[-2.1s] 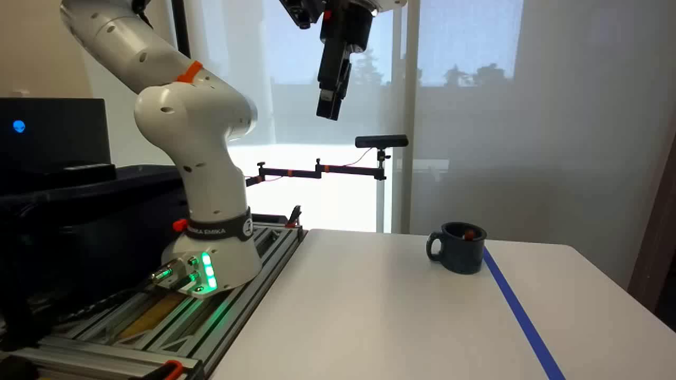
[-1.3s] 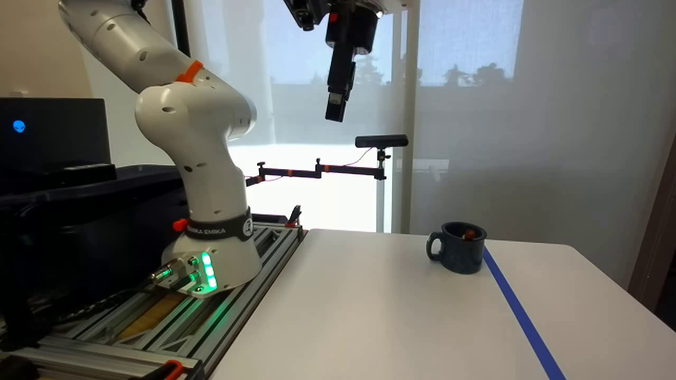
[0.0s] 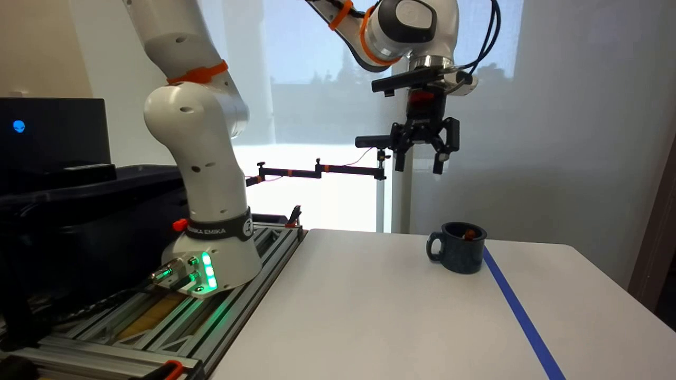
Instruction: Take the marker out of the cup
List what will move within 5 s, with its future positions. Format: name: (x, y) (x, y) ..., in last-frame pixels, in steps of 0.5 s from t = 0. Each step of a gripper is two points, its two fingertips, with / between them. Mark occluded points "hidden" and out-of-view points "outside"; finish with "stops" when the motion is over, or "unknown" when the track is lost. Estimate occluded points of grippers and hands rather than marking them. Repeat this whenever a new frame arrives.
gripper: (437, 174)/(401, 172) (466, 180)/(423, 182) (475, 178)/(431, 182) (483, 184)/(439, 190) (482, 196)/(439, 202) (490, 198)/(448, 205) (490, 207)/(450, 213) (484, 216)/(456, 220) (485, 223)/(462, 225) (480, 229)/(463, 231) (478, 233)/(461, 235)

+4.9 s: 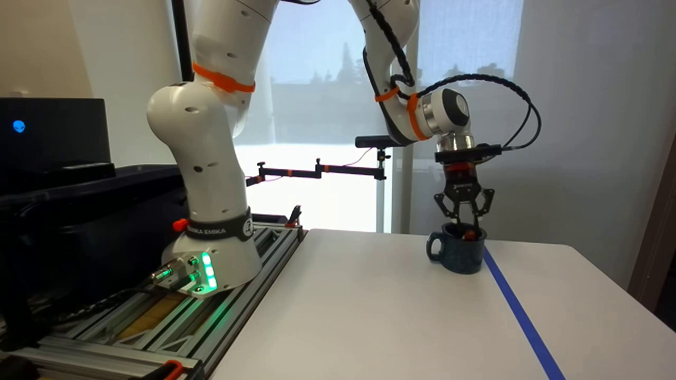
red-capped Expo marker: (467, 245) (466, 245) (466, 245) (467, 235) (473, 214) (483, 206) (482, 231) (472, 261) (463, 283) (458, 291) (461, 302)
gripper: (478, 232)/(462, 234) (475, 237)/(460, 238) (471, 239)/(463, 240) (473, 231)/(465, 232) (478, 208)/(469, 208) (491, 197)/(481, 198) (484, 227)/(475, 227) (471, 260)/(463, 258) (461, 285)/(453, 283) (457, 293)/(450, 290) (467, 291)/(440, 281)

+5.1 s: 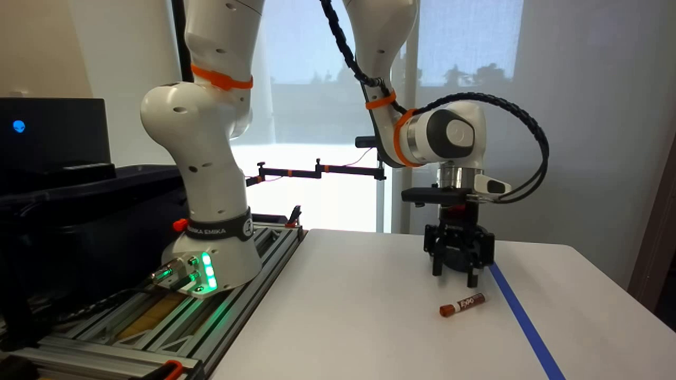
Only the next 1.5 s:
red-capped Expo marker: (463, 305) (472, 310) (484, 320) (493, 327)
gripper: (472, 286)/(439, 276) (470, 249)/(435, 240) (472, 227)/(447, 217) (472, 229)/(448, 218)

